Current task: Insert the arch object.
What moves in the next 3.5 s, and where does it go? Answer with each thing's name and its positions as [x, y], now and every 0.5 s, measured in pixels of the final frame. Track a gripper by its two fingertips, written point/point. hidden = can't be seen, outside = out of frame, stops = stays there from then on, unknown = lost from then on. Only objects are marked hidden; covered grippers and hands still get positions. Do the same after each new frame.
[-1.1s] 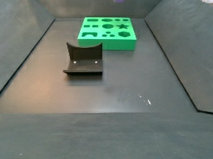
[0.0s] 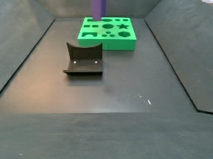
purple arch block: [99, 9] [93, 12] [90, 15] [89, 16] [87, 17] [87, 17] [87, 19] [88, 25]
robot gripper: outside outside outside [94, 5]/[95, 3] [91, 8]/[91, 6] [92, 8]/[92, 6] [92, 13]/[92, 11] [93, 21]/[94, 18]

